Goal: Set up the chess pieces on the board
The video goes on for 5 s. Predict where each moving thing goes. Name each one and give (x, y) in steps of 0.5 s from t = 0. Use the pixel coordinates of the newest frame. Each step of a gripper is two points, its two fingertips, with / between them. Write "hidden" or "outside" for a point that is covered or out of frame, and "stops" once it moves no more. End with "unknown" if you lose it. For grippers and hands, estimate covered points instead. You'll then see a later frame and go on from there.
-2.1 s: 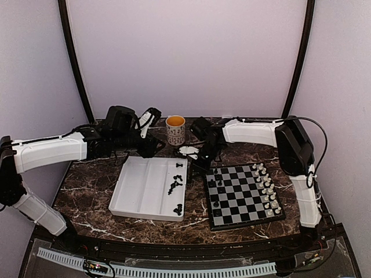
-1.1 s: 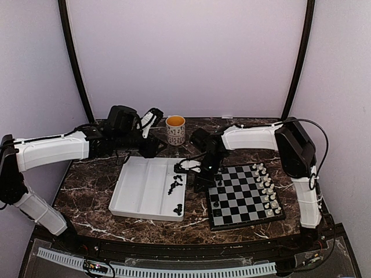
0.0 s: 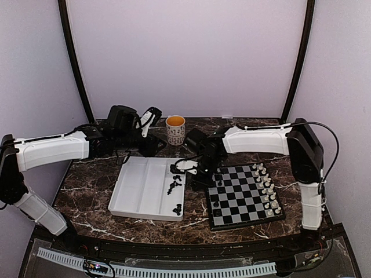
black chess bishop: (189, 182) (187, 165) (187, 164) (187, 163) (195, 157) (215, 164) hidden hidden hidden hidden hidden
robot's left gripper: (156, 138)/(166, 144) (175, 145)/(180, 144) (183, 156)/(186, 154) (187, 160)/(188, 159) (189, 156)/(190, 155) (212, 154)/(214, 155) (215, 176)/(216, 178) (216, 174)/(217, 176) (218, 179)/(219, 182) (216, 184)/(217, 187) (213, 182)/(216, 189)
robot's right gripper: (194, 190)/(195, 186) (191, 171)/(191, 166) (191, 169)/(191, 165) (191, 169)/(191, 165) (199, 167)/(201, 157) (252, 171)/(257, 165) (253, 166)/(260, 159) stops

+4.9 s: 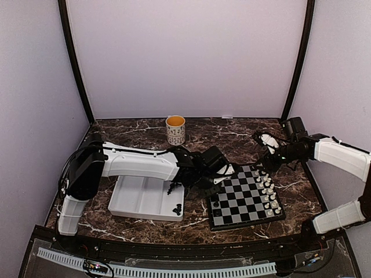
black chess rook: hidden hidden (179, 165) hidden hidden hidden hidden hidden hidden hidden (191, 155)
robot's left gripper: (214, 182)/(216, 189) (214, 181)/(217, 189) (181, 148)/(185, 151) (176, 168)/(178, 171) (175, 165)/(178, 169) (176, 160)/(179, 165) (176, 163)/(180, 169) (177, 166)/(180, 170) (176, 167)/(178, 170) (176, 160)/(179, 163) (188, 156)/(189, 159)
robot's right gripper: (254, 166)/(261, 158) (254, 166)/(261, 158) (253, 167)/(260, 159) (253, 167)/(260, 159) (253, 168)/(260, 160) (253, 169)/(260, 160) (253, 169)/(260, 161) (253, 170)/(260, 162) (253, 170)/(260, 162) (250, 158)/(256, 151) (215, 141)/(218, 136)

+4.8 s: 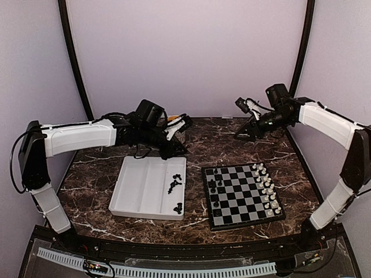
black chess rook: (189, 152) (194, 158) (196, 159) (196, 156) (196, 156) (196, 156) (196, 154) (209, 157) (209, 168) (209, 171) (209, 171)
robot's left gripper: (184, 149)/(186, 152) (194, 161)/(196, 164) (193, 153)/(195, 157) (194, 153)/(196, 157) (194, 153)/(196, 157) (194, 153)/(195, 157) (190, 151)/(194, 159) (170, 130)/(180, 143) stops
robot's right gripper: (234, 138)/(239, 132) (206, 150)/(208, 147) (199, 155)/(200, 154) (196, 156)/(197, 156) (196, 155)/(196, 155) (196, 154)/(196, 154) (197, 151)/(198, 151) (210, 156)/(211, 155) (210, 171)/(211, 169) (209, 173)/(211, 170) (207, 172)/(210, 166)

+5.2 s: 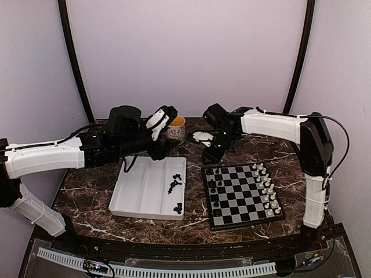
black chess pawn: (176, 177) (176, 177) (176, 177) (176, 177) (176, 177) (175, 177) (182, 165) (189, 157) (189, 159) stops
robot's left gripper: (167, 129)/(179, 142) (171, 138)/(178, 144) (170, 169)/(176, 172) (173, 172)/(178, 174) (172, 174)/(177, 177) (174, 177)/(177, 178) (178, 159)/(180, 162) (184, 157)/(186, 160) stops
robot's right gripper: (204, 164)/(208, 158) (226, 150)/(230, 143) (235, 156)/(240, 150) (234, 157)/(239, 151) (234, 159)/(238, 152) (234, 159)/(238, 152) (225, 143)/(229, 138) (200, 151)/(202, 150) (192, 156)/(193, 156) (189, 158)/(190, 158) (188, 158)/(189, 158)

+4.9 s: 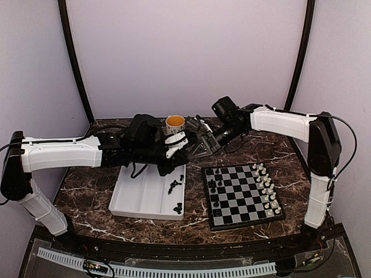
black chess pawn: (189, 159) (210, 171) (228, 183) (224, 192) (222, 196) stops
robot's left gripper: (186, 158)/(188, 161) (172, 145)/(180, 161) (166, 138)/(177, 151) (167, 139)/(177, 152) (167, 139)/(177, 151) (167, 140)/(177, 152) (172, 155)/(179, 161) (170, 173)/(178, 178) (172, 178)/(178, 182) (178, 178)/(180, 182) (176, 181)/(178, 185)
robot's right gripper: (188, 158)/(189, 158) (203, 164)/(203, 163) (230, 182)/(231, 180) (226, 196)/(226, 194) (223, 197)/(223, 194) (224, 198)/(224, 194) (233, 191)/(234, 183) (235, 186)/(237, 178) stops

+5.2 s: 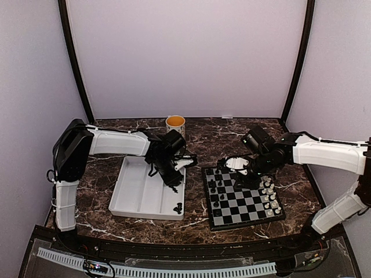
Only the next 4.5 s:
black chess pawn: (177, 183) (177, 172) (181, 162) (184, 159) (184, 159) (184, 159) (185, 159) (207, 163) (226, 188) (224, 206)
robot's left gripper: (176, 182)/(178, 185) (175, 177)/(176, 179) (178, 160)/(180, 162) (182, 159)/(184, 162) (183, 159)/(185, 161) (183, 158)/(185, 161) (182, 157)/(185, 161) (173, 148)/(178, 156) (166, 147)/(171, 154) (165, 146)/(171, 153)
robot's right gripper: (235, 187)/(236, 180) (230, 175)/(232, 168) (201, 156)/(205, 152) (188, 156)/(190, 156) (185, 156)/(187, 157) (185, 158)/(187, 158) (186, 158)/(186, 158) (208, 160)/(209, 159) (228, 190)/(228, 189) (227, 206)/(227, 205)

